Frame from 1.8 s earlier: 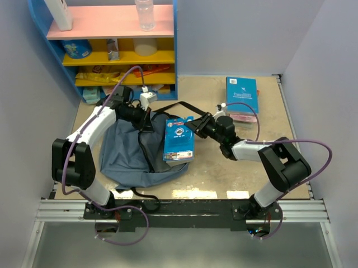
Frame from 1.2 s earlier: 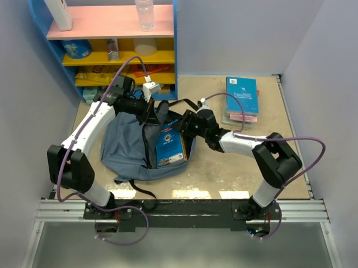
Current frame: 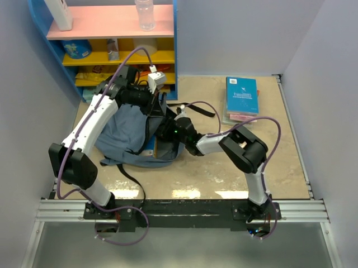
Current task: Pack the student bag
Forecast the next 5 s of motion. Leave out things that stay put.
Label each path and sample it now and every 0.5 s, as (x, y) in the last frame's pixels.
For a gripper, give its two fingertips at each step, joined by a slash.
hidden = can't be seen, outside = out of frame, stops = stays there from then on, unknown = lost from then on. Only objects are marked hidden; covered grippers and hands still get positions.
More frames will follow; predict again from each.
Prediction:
blue-grey backpack: (139, 136) (139, 136) (140, 138) (142, 140) (148, 143) (149, 143) (149, 143) stops
robot's left gripper: (165, 115)/(165, 115) (165, 116)/(165, 116) (165, 115)/(165, 115) (164, 115)/(164, 116) (161, 117)/(161, 117) (161, 120)/(161, 120) (160, 121)/(160, 121) (160, 121)/(160, 121) (160, 122)/(160, 122) (160, 124)/(160, 124) (160, 128)/(160, 128)
robot's right gripper: (151, 130)/(153, 131) (143, 119)/(144, 120) (134, 119)/(136, 120) (145, 130)/(158, 133) (182, 104)/(194, 108) (241, 95)/(252, 104) (251, 104)/(262, 115) (259, 108)/(259, 108) (258, 108)/(265, 119) (246, 85)/(257, 94) (223, 88)/(238, 93)

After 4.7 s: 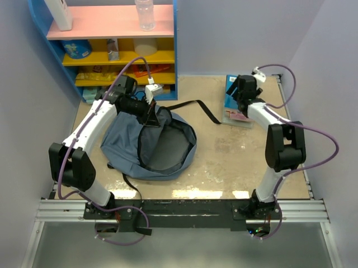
teal book: (241, 94) (241, 94) (242, 94) (248, 96) (255, 98) (255, 98) (256, 99) (254, 98) (253, 95) (256, 98) (254, 103)
pink illustrated book: (243, 104) (243, 104) (245, 104) (249, 104) (251, 105) (251, 105) (251, 105) (251, 105) (249, 104) (251, 110) (251, 114)
robot's right gripper: (233, 90)/(245, 97) (223, 85)/(237, 90) (227, 92)/(241, 96) (240, 95)/(254, 101) (251, 94)/(266, 103) (271, 100)/(282, 113) (267, 106)/(273, 119) (263, 107)/(265, 116) (265, 106)/(265, 109) (269, 109)/(269, 112) (263, 116)/(263, 119)

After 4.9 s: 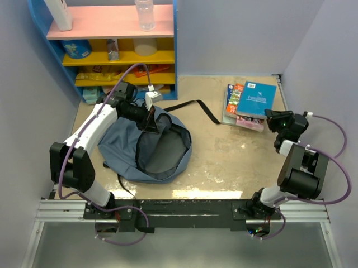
blue-grey backpack: (145, 147) (145, 147) (145, 147) (145, 147) (145, 147) (145, 147) (146, 143) (146, 138) (145, 136) stops
teal book: (256, 100) (249, 111) (245, 116) (243, 113) (240, 107) (228, 108) (211, 114) (196, 119) (182, 131) (170, 139) (152, 134)
pink illustrated book: (252, 112) (250, 120) (250, 123) (249, 125) (247, 125) (249, 127) (244, 144) (245, 145) stops
robot's left gripper: (159, 132)/(159, 132) (160, 130)/(160, 130) (160, 130)/(160, 130) (160, 130)/(160, 130) (160, 130)/(160, 130) (159, 130)/(159, 130) (157, 121)/(157, 121) (157, 112)/(157, 112) (157, 113)/(157, 113) (157, 110)/(157, 110) (160, 112)/(160, 112)
robot's right gripper: (266, 111)/(267, 115) (255, 128)/(254, 131) (253, 130)/(253, 133) (252, 123)/(252, 128) (247, 121)/(247, 125) (241, 119)/(241, 121) (223, 123)/(223, 125) (209, 126)/(210, 129) (199, 135)/(200, 137) (185, 142)/(186, 144) (164, 133)/(165, 135)

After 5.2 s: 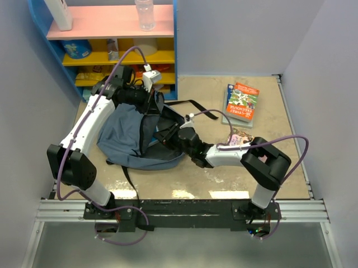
orange Treehouse book: (243, 102) (243, 102) (243, 102) (243, 102) (243, 102) (243, 102) (243, 102) (243, 102) (244, 107) (244, 110) (240, 109)
robot's left gripper: (161, 113)/(161, 113) (161, 114)/(161, 114) (160, 114)/(160, 114) (160, 118)/(160, 118) (160, 120)/(160, 120) stops
robot's right gripper: (154, 134)/(156, 136) (138, 133)/(145, 138) (156, 127)/(168, 134) (221, 106)/(229, 118) (244, 114)/(249, 128) (244, 116)/(247, 129) (245, 112)/(248, 122) (246, 111)/(248, 119) (248, 119)/(249, 122) (246, 121)/(249, 129) (245, 116)/(246, 119)

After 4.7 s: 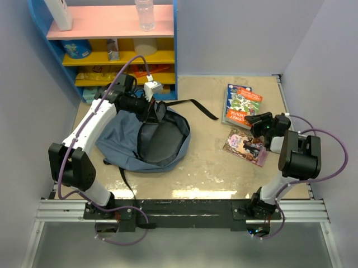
orange Treehouse book: (244, 108) (236, 110) (213, 109) (186, 126) (171, 143) (155, 134) (151, 135) (147, 136) hidden hidden hidden
robot's right gripper: (246, 117)/(248, 124) (245, 119)/(245, 122) (212, 120)/(212, 122) (191, 138)/(192, 139) (182, 149)/(183, 151) (164, 135)/(165, 137) (162, 133)/(163, 136) (152, 136)/(153, 137) (132, 136)/(137, 138) (161, 120)/(172, 124) (233, 102)/(244, 113)

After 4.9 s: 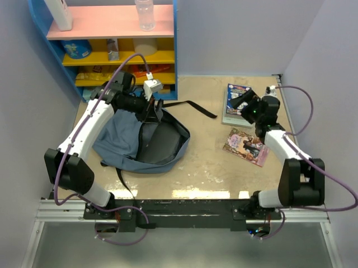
dark blue illustrated book: (239, 101) (239, 101) (239, 101) (239, 101) (239, 101) (243, 102) (247, 103) stops
robot's right gripper: (229, 101)/(240, 111) (242, 100)/(255, 111) (226, 102)/(242, 109) (228, 102)/(244, 107) (226, 102)/(242, 106) (228, 106)/(244, 110) (235, 109)/(251, 114) (250, 101)/(263, 112) (255, 112)/(262, 127) (255, 110)/(257, 123) (253, 107)/(254, 119)

